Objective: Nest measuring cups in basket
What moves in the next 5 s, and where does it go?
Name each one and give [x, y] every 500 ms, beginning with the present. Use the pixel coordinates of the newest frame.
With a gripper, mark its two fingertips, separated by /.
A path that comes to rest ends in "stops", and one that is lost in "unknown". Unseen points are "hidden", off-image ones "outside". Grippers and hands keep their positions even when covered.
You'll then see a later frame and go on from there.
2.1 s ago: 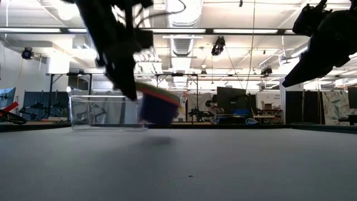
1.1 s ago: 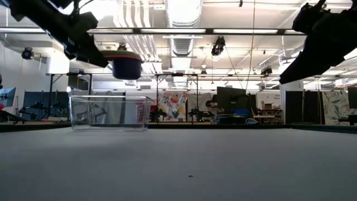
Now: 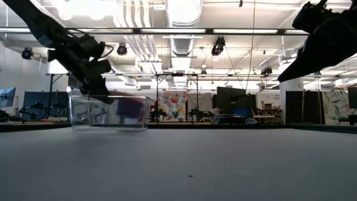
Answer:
stack of colorful measuring cups: [126, 107] [123, 114] [116, 115] [104, 116] [104, 115] [112, 116] [134, 117] [138, 117] [138, 117] [136, 117] [134, 117]
clear plastic basket: [110, 113] [109, 110] [103, 108] [94, 111] [95, 110] [100, 112] [117, 113] [121, 113] stops
robot's left gripper: [111, 104]/[112, 103] [107, 118]/[109, 117] [106, 100]/[111, 95] [105, 101]/[109, 98] [107, 99]/[109, 99] [108, 104]/[109, 105] [113, 94]/[114, 94] [119, 95]/[119, 95] [129, 82]/[129, 82] [111, 100]/[111, 100] [97, 101]/[97, 101]
robot's right gripper: [282, 78]/[280, 79] [284, 82]/[282, 82] [284, 83]/[282, 83] [284, 83]/[282, 83] [284, 82]/[282, 82] [284, 82]/[282, 82] [284, 82]/[282, 82] [284, 83]/[282, 82] [287, 89]/[284, 87] [285, 86]/[283, 86] [284, 85]/[282, 85]

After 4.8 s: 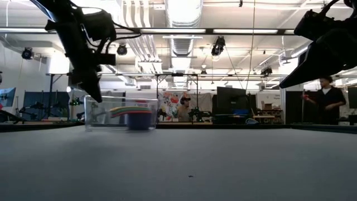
robot's left gripper: [100, 102]/[100, 102] [93, 99]/[93, 99] [95, 100]/[95, 100] [106, 62]/[106, 62] [102, 28]/[102, 28] [95, 9]/[95, 9] [88, 2]/[88, 2] [86, 11]/[86, 11] [88, 18]/[88, 18] [91, 32]/[91, 32] [92, 42]/[92, 42]
robot's right gripper: [284, 85]/[282, 85] [284, 85]/[282, 85] [283, 84]/[281, 84] [267, 50]/[263, 52] outside/[262, 4] outside outside outside outside [295, 0]/[294, 1] [293, 10]/[293, 11]

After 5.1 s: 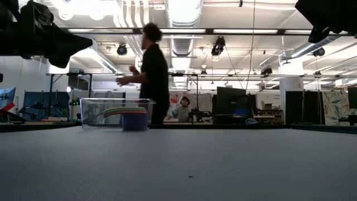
robot's left gripper: [92, 43]/[92, 43] [92, 51]/[92, 51] [92, 56]/[92, 56] stops
robot's right gripper: [293, 11]/[292, 12] [289, 44]/[288, 44] [290, 56]/[289, 56] stops

